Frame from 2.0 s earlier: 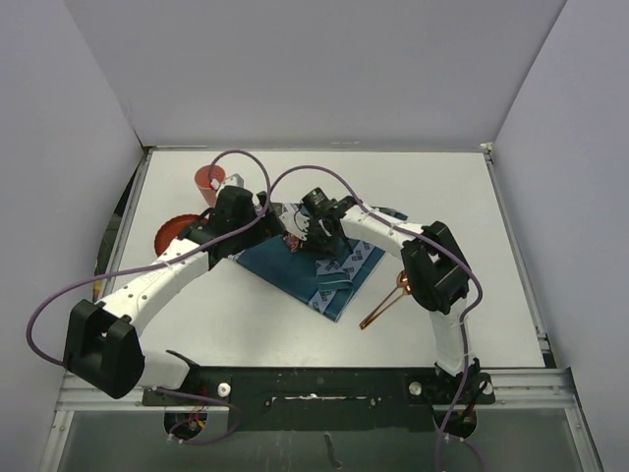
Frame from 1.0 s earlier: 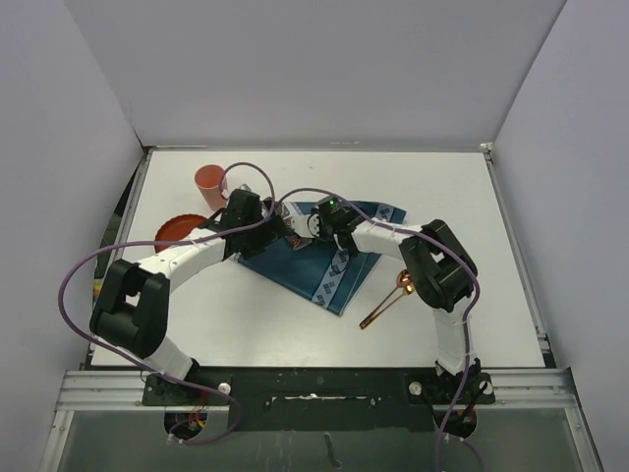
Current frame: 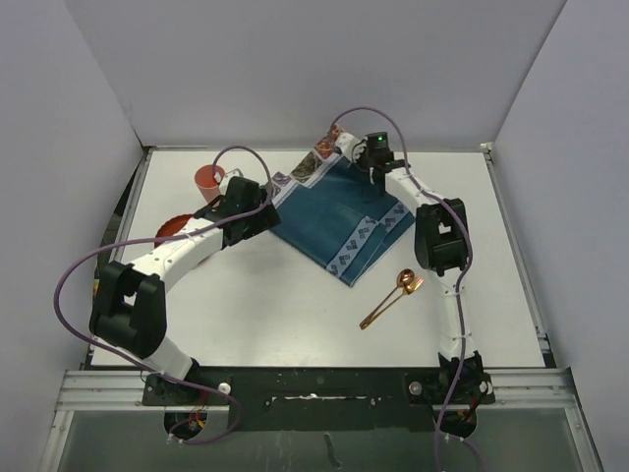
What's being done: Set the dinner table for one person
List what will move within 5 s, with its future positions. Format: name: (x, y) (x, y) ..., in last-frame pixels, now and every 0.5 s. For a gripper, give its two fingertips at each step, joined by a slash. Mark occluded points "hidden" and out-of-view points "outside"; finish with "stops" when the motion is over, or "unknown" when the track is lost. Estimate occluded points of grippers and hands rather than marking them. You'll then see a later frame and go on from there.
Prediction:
blue patterned placemat: (339, 210) (349, 211) (353, 211) (353, 211) (353, 211) (353, 211) (353, 211) (353, 211) (353, 211) (353, 211) (362, 208)
robot's left gripper: (245, 234)/(275, 220) (250, 234)/(282, 223) (260, 210)/(293, 207) (253, 205)/(288, 204) (254, 216)/(288, 214) (253, 225)/(287, 224) (256, 225)/(289, 224) (257, 229)/(290, 226) (262, 227)/(294, 225) (263, 225)/(295, 223) (268, 220)/(300, 218)
robot's right gripper: (368, 166)/(369, 164) (381, 186)/(391, 172) (395, 174)/(408, 160) (374, 229)/(386, 220) (371, 232)/(382, 223) (370, 238)/(380, 229) (372, 238)/(382, 228) (372, 237)/(381, 227) (369, 234)/(370, 233) (369, 207)/(370, 206) (401, 183)/(403, 182)

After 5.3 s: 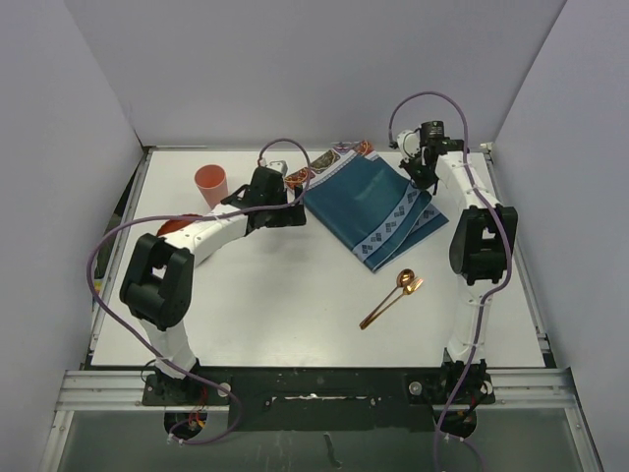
blue patterned placemat: (371, 205) (383, 205) (389, 205) (397, 204) (405, 205) (428, 211) (429, 211) (429, 211) (429, 211) (430, 210) (405, 216)
robot's left gripper: (274, 221)/(304, 219) (275, 219)/(305, 217) (276, 221)/(306, 220) (275, 220)/(305, 218) (277, 213)/(307, 211) (277, 213)/(307, 211) (274, 215)/(304, 215) (266, 198)/(298, 198) (259, 216)/(291, 215) (254, 217)/(287, 217) (249, 220)/(282, 219)
robot's right gripper: (419, 188)/(421, 187) (441, 189)/(443, 188) (448, 194)/(449, 193) (459, 194)/(460, 193) (472, 197)/(474, 197) (487, 219)/(501, 212) (409, 168)/(433, 145) (380, 231)/(400, 212) (368, 230)/(386, 212) (374, 215)/(384, 202) (363, 217)/(365, 213)

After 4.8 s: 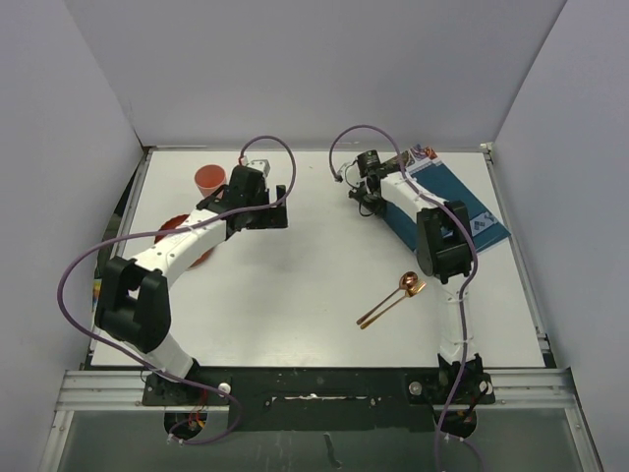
blue patterned placemat: (431, 209) (354, 230) (328, 251) (331, 238) stops
copper spoon: (392, 295) (384, 304) stops
robot's left gripper: (253, 221)/(286, 221) (215, 193)/(252, 191) (197, 166)/(238, 164) (215, 198)/(252, 195) (222, 253)/(253, 239) (232, 236)/(258, 220) (243, 217)/(267, 201) stops
robot's right gripper: (373, 211)/(376, 208) (317, 267)/(317, 262) (318, 293)/(317, 276) (333, 262)/(337, 245) (383, 228)/(394, 216) (388, 238)/(398, 227) (394, 182)/(395, 181) (385, 195)/(387, 194) stops

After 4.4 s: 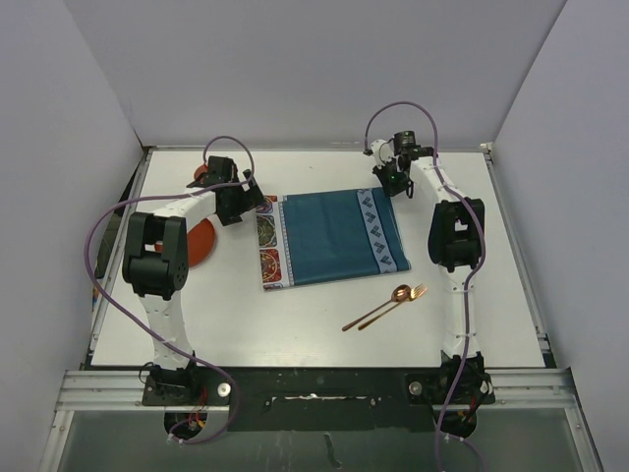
blue patterned placemat: (331, 238) (331, 238) (331, 238) (331, 238) (331, 238) (331, 235) (326, 229) (323, 225) stops
robot's left gripper: (241, 219)/(266, 204) (241, 219)/(266, 204) (248, 209)/(263, 201) (254, 213)/(267, 207) (259, 212)/(260, 211) (270, 196)/(271, 196) (254, 197)/(255, 197) (255, 182)/(255, 182) (273, 186)/(273, 186) (274, 190)/(275, 189) (274, 196)/(275, 195)
robot's right gripper: (386, 194)/(387, 194) (386, 196)/(387, 195) (385, 196)/(386, 195) (385, 196)/(386, 195) (385, 196)/(386, 195) (385, 196)/(387, 195) (385, 196)/(387, 195) (385, 196)/(386, 195) (386, 196)/(387, 195) (378, 196)/(387, 189) (369, 186)/(378, 178)

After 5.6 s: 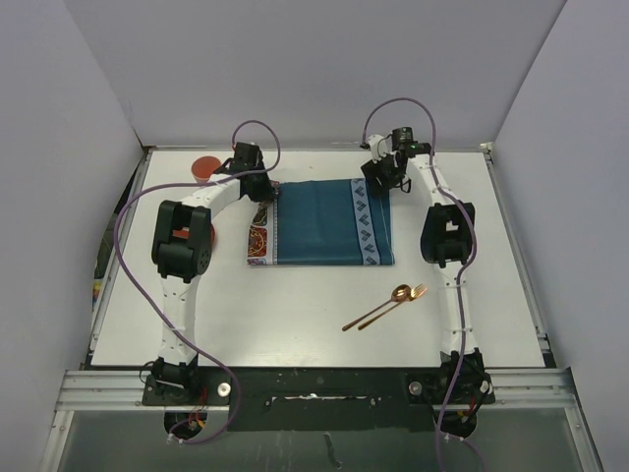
blue patterned placemat: (323, 223) (321, 225) (319, 225) (320, 225) (320, 225) (318, 225) (317, 226) (317, 227) (317, 227) (316, 231) (314, 237)
robot's left gripper: (274, 196)/(275, 196) (274, 201)/(275, 200) (272, 204)/(273, 204) (273, 205)/(274, 205) (275, 205)/(275, 205) (275, 206)/(276, 206) (276, 207)/(276, 207) (277, 208)/(278, 207) (278, 209)/(279, 208) (281, 210)/(282, 209) (284, 208)/(285, 207)
robot's right gripper: (369, 195)/(380, 186) (364, 195)/(375, 185) (350, 192)/(361, 177) (360, 190)/(374, 179) (359, 191)/(371, 178) (354, 190)/(361, 180) (354, 192)/(358, 187) (355, 201)/(368, 185) (358, 200)/(367, 189) (365, 201)/(369, 195) (371, 211)/(373, 208)

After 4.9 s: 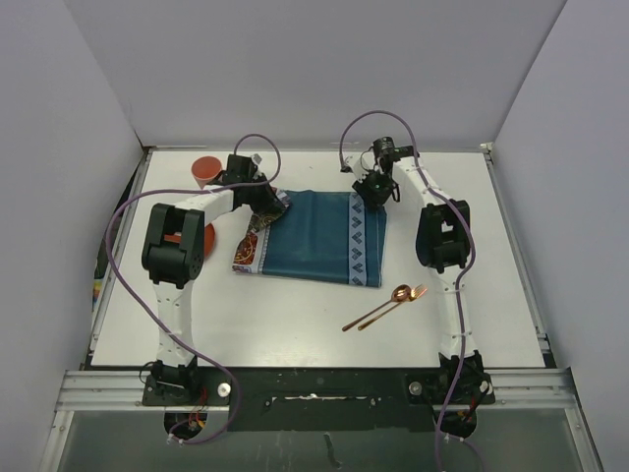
robot's right gripper: (370, 211)/(372, 207) (379, 213)/(381, 209) (370, 211)/(379, 197) (375, 204)/(388, 190) (362, 213)/(375, 200) (364, 211)/(377, 197) (365, 210)/(376, 197) (371, 200)/(373, 198) (370, 202)/(380, 190) (366, 209)/(378, 196) (362, 230)/(371, 220)

